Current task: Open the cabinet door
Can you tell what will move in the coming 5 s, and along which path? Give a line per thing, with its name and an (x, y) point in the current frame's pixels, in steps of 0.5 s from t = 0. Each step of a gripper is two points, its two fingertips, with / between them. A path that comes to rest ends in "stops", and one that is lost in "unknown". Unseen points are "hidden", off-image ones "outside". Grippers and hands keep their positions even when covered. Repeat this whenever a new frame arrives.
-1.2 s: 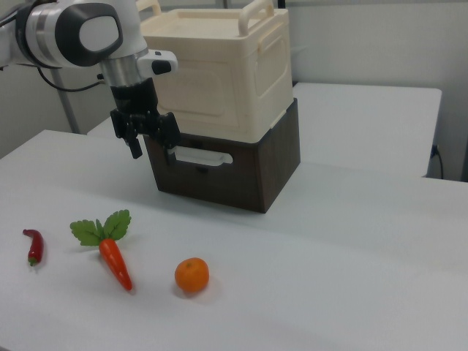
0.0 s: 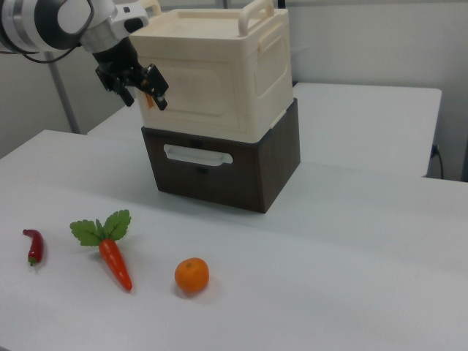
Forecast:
cream cabinet door with orange handle: (187, 92) (187, 92) (187, 92) (187, 92) (184, 94) (181, 97) (178, 99) (177, 100) (176, 101) (176, 103) (175, 105)
gripper: (163, 107)/(133, 104) (164, 91)/(136, 88) (158, 92)/(138, 91) (151, 90)/(142, 90) (145, 91)/(141, 91) (141, 100)/(128, 99) (138, 78)/(108, 77) (137, 59)/(107, 58) (140, 71)/(110, 70) (142, 76)/(112, 76) (139, 69)/(109, 70)

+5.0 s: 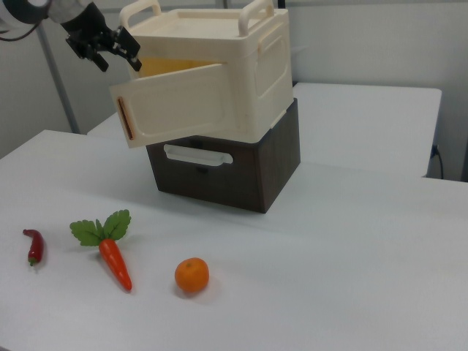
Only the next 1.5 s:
cream cabinet door with orange handle: (175, 105) (185, 112) (194, 119) (200, 123)
gripper: (138, 68)/(108, 68) (133, 73)/(102, 74) (154, 102)/(122, 104) (152, 128)/(120, 128)

